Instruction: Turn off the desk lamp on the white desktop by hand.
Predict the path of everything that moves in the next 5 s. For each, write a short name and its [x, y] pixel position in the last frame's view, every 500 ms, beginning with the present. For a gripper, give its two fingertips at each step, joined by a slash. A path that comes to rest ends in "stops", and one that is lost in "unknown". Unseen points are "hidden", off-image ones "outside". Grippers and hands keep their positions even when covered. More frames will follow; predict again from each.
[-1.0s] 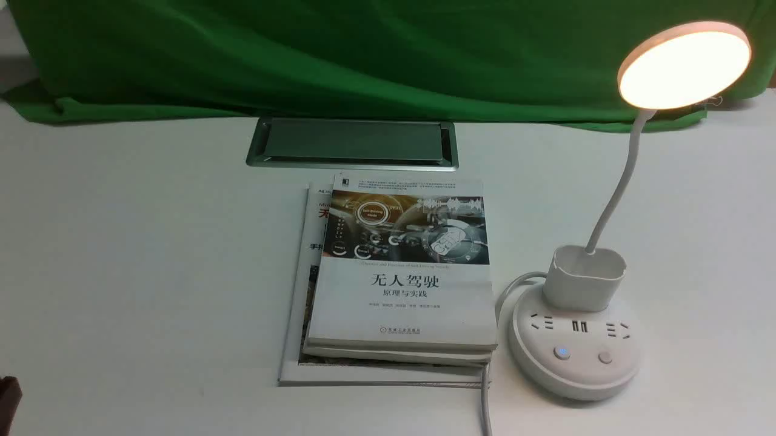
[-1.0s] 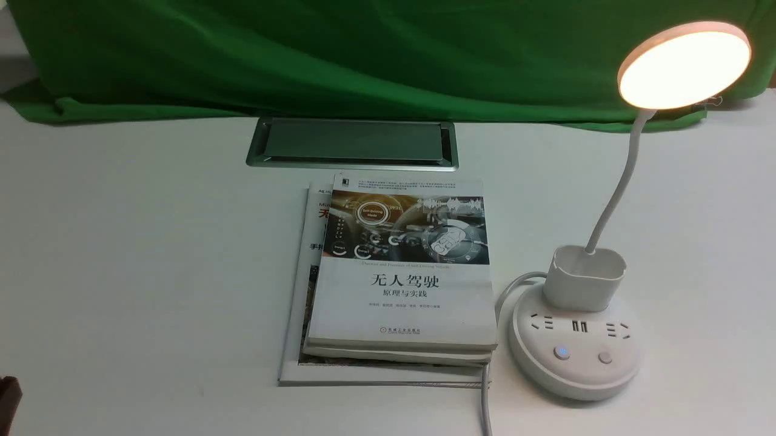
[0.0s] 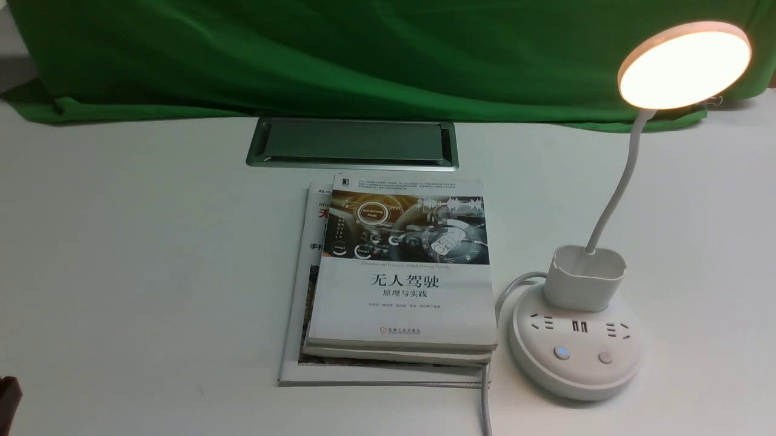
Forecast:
robot's right gripper: outside outside outside [769, 365]/[775, 365] [606, 361]/[610, 360] [605, 341]/[609, 340] [604, 345]/[608, 344] [606, 340]/[610, 340] [606, 339]/[609, 339] [607, 349]/[610, 348] [611, 348]/[615, 347]

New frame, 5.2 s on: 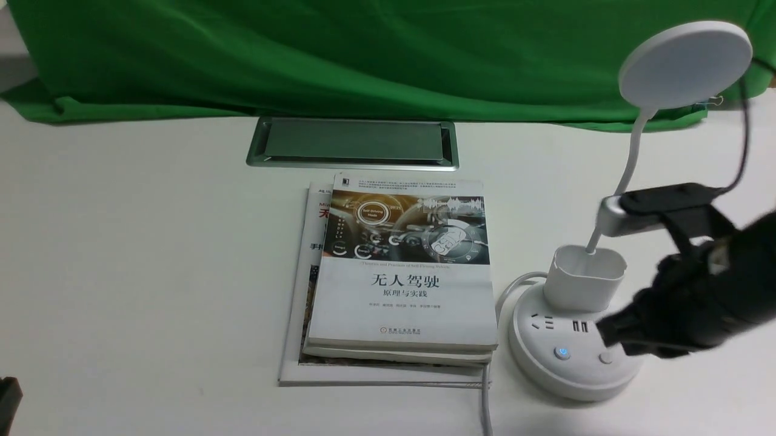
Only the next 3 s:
robot's right gripper: [628, 342]/[632, 341] [701, 362]/[705, 361] outside outside outside stops

